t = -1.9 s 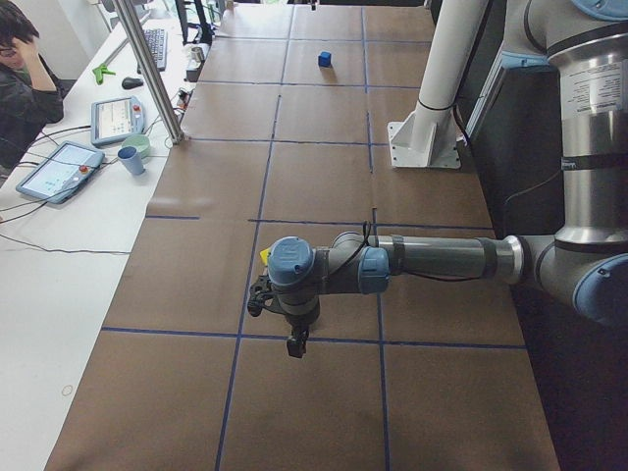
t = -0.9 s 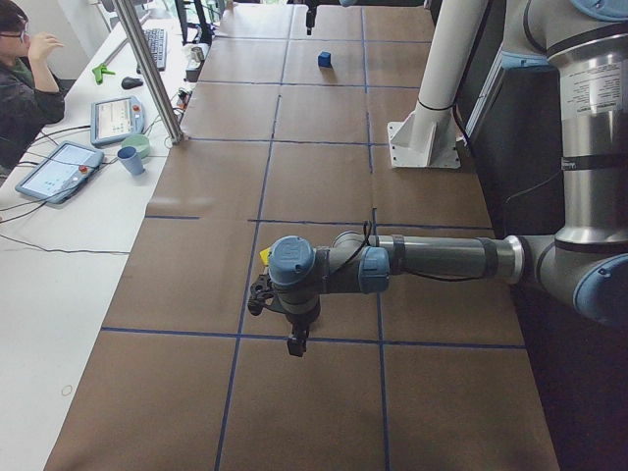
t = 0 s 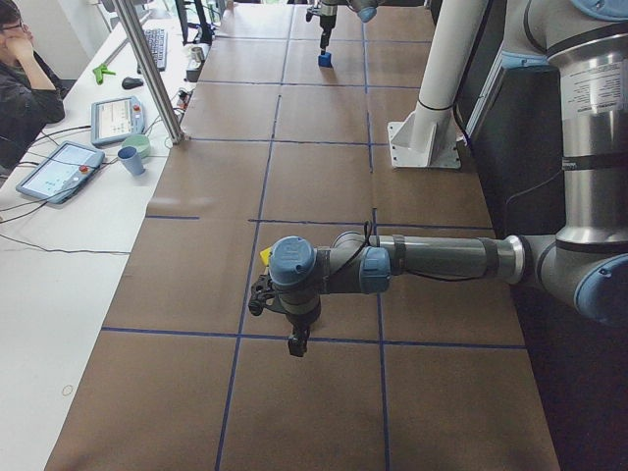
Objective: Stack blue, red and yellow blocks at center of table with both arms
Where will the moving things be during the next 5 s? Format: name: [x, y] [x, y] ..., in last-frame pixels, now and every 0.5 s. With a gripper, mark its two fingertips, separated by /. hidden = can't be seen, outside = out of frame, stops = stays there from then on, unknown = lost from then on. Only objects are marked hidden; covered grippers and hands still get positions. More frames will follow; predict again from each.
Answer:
blue block: [325, 60] [324, 60] [323, 60] [320, 63] [311, 76] [308, 96] [305, 118] [303, 136] stops
robot's right gripper: [328, 59]/[331, 50] [329, 64]/[332, 54] [330, 67]/[332, 59] [326, 67]/[327, 62] [317, 83]/[317, 78] [310, 113]/[309, 107] [309, 136]/[309, 129] [311, 144]/[311, 136] [313, 146]/[313, 138] [310, 144]/[311, 131] [291, 120]/[292, 108]

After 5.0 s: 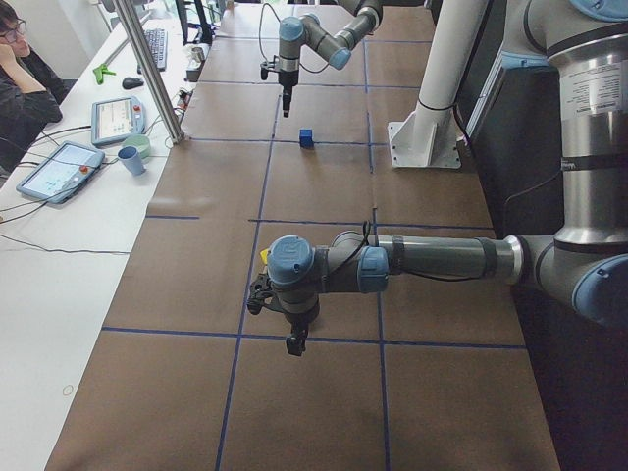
red block: hidden hidden [300, 306] [300, 306] [300, 306] [300, 306] [300, 306] [300, 306] [300, 306] [298, 296] [293, 272]
robot's left gripper: [301, 348]/[311, 313] [276, 333]/[291, 301] [266, 324]/[283, 292] [271, 315]/[285, 284] [275, 319]/[284, 288] [280, 317]/[285, 288] [292, 312]/[288, 284] [306, 311]/[297, 285] [310, 316]/[302, 291] [309, 316]/[304, 300] [302, 296]/[298, 281]
robot's right gripper: [293, 122]/[294, 110] [274, 83]/[273, 73] [284, 36]/[279, 28] [317, 11]/[311, 3] [328, 6]/outside stops

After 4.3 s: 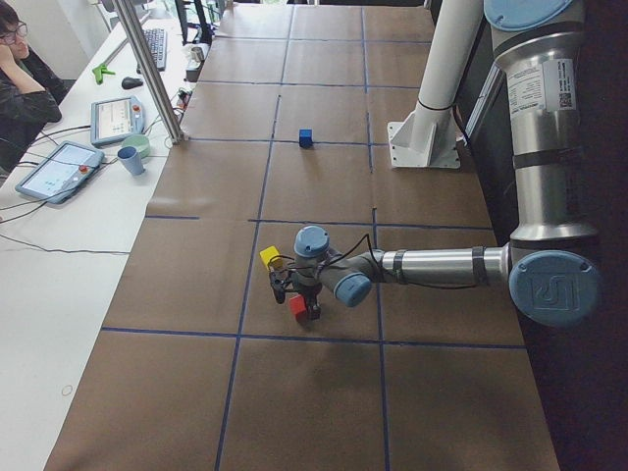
red block: [300, 306] [295, 283] [290, 259] [290, 213] [291, 166] [293, 128] [300, 123] [306, 125] stops
robot's left gripper: [311, 318]/[303, 295] [307, 312]/[302, 296] [297, 269]/[295, 254] [294, 218]/[294, 204] [294, 166]/[295, 154] [297, 133]/[299, 123] [305, 130]/[306, 122] [312, 133]/[313, 125] stops

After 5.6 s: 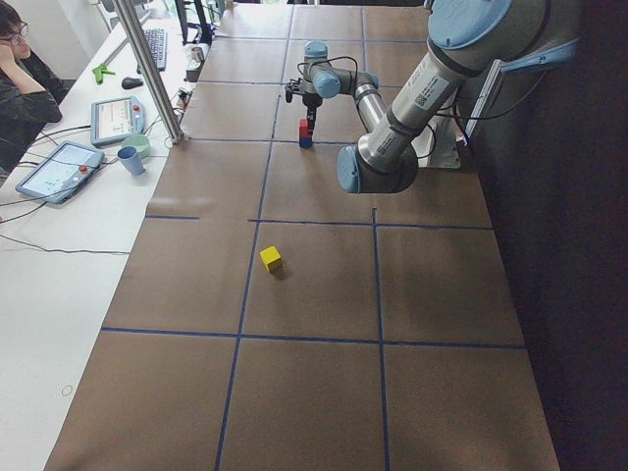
yellow block: [271, 258] [271, 258] [271, 258] [271, 258] [271, 258] [271, 258] [271, 258] [271, 258] [271, 257] [270, 246] [269, 235]
robot's left gripper: [311, 135]/[311, 127] [310, 135]/[311, 125] [306, 133]/[307, 118] [290, 145]/[294, 128] [265, 190]/[279, 173] [256, 235]/[278, 219] [253, 258]/[278, 245] [255, 262]/[278, 248] [264, 262]/[286, 247] [267, 265]/[288, 251] [269, 256]/[281, 247]

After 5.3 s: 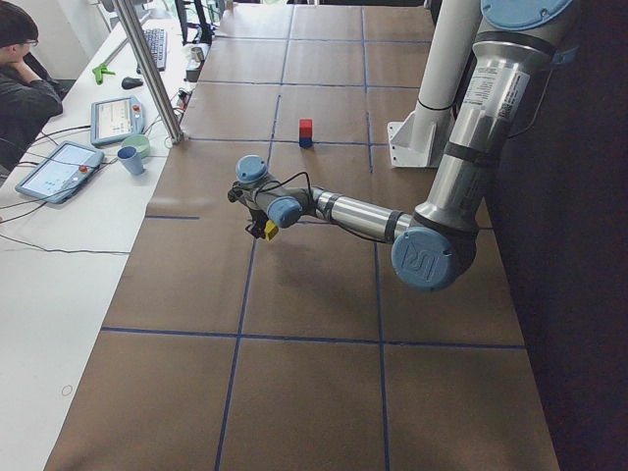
yellow block: [268, 229] [282, 188] [296, 148] [306, 119] stops
robot's left gripper: [265, 238]/[275, 227] [285, 188]/[287, 175] [300, 143]/[300, 133] [307, 124]/[307, 115] [305, 122]/[305, 114] [306, 125]/[305, 117] [305, 126]/[305, 117] [305, 126]/[305, 118] [306, 127]/[306, 117] [304, 122]/[305, 106] [295, 131]/[300, 115]

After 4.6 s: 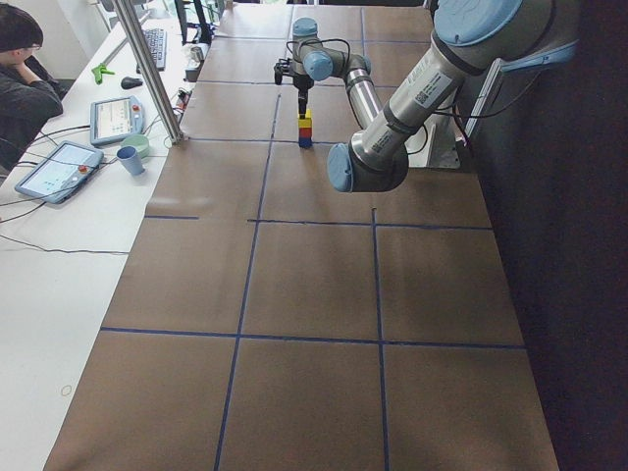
robot's left gripper: [303, 120]/[304, 105] [291, 140]/[296, 123] [257, 202]/[271, 183] [260, 297]/[274, 267] [295, 342]/[303, 307] stops

